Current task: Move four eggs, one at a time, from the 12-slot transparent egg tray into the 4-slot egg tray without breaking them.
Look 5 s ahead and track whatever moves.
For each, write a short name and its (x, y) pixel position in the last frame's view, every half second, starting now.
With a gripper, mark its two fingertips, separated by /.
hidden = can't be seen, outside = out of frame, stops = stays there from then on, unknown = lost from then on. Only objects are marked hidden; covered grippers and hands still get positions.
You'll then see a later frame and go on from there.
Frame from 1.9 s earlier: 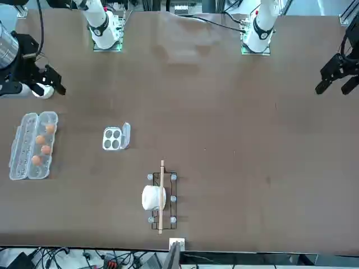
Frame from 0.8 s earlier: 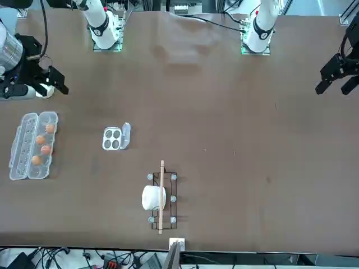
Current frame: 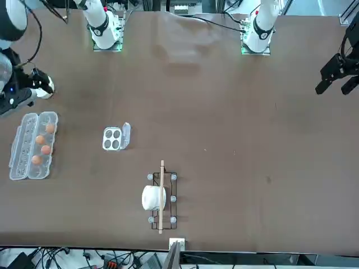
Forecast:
left gripper: (52, 92)/(31, 105) (47, 105)/(33, 123) (47, 112)/(36, 131) (47, 115)/(39, 133) (47, 117)/(41, 135) (49, 119)/(43, 136) (51, 120)/(46, 137) (52, 120)/(48, 136) stops

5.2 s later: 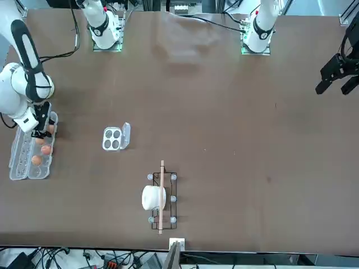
brown egg: (50, 128) (43, 127) (42, 125) (57, 122) hidden hidden hidden hidden hidden hidden hidden
left gripper: (54, 123)/(50, 136) (47, 122)/(42, 135) (47, 120)/(40, 133) (67, 117)/(59, 129) (88, 118)/(79, 129) (109, 118)/(100, 129) (121, 119)/(112, 129) (125, 120)/(115, 129) (124, 121)/(115, 131) (119, 124)/(111, 133) (121, 125)/(112, 135)

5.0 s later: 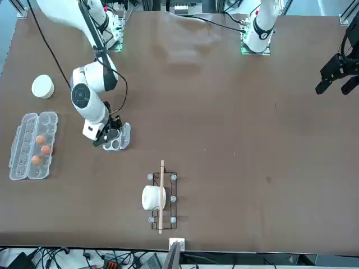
left gripper: (121, 125)/(112, 135) (122, 125)/(112, 136) (123, 126)/(113, 137) (118, 126)/(108, 137) (96, 127)/(85, 141) (58, 129)/(46, 147) (52, 135)/(43, 154) (51, 142)/(45, 161) (50, 141)/(44, 160) stops

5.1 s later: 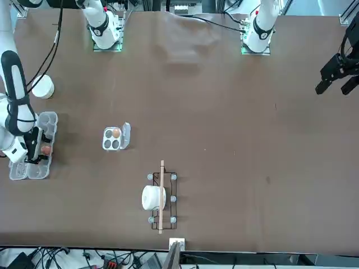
brown egg: (46, 150) (45, 149) (45, 149) (49, 145) (54, 140) (68, 138) (89, 138) (103, 140) (110, 140) (114, 141) (114, 143)
left gripper: (50, 141)/(47, 158) (50, 142)/(47, 157) (49, 143)/(46, 156) (53, 139)/(48, 152) (58, 134)/(52, 148) (73, 133)/(64, 144) (95, 134)/(87, 145) (109, 135)/(102, 146) (116, 135)/(109, 147) (119, 136)/(113, 147) (119, 138)/(113, 148)

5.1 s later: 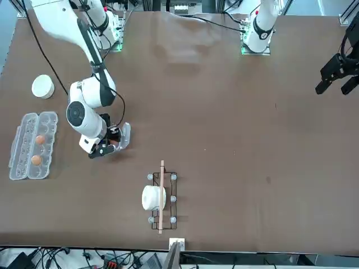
left gripper: (119, 138)/(113, 149) (121, 137)/(114, 150) (109, 132)/(99, 145) (80, 126)/(68, 142) (57, 123)/(46, 140) (48, 124)/(38, 142) (45, 129)/(37, 147) (43, 130)/(37, 149) (44, 130)/(39, 149) stops

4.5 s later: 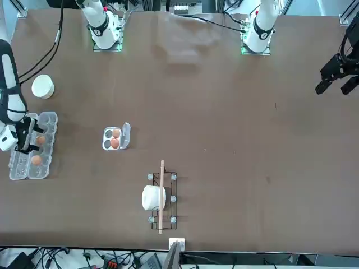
brown egg: (40, 140) (40, 140) (40, 140) (40, 140) (41, 140) (41, 138) (42, 135) (42, 132) (52, 131) (71, 131) (86, 132)
left gripper: (43, 132)/(39, 149) (44, 132)/(40, 149) (46, 132)/(42, 149) (45, 133)/(42, 147) (44, 134)/(42, 147) (45, 132)/(42, 145) (46, 129)/(42, 142) (47, 125)/(42, 139) (57, 124)/(50, 138) (76, 124)/(67, 137) (92, 127)/(82, 138)

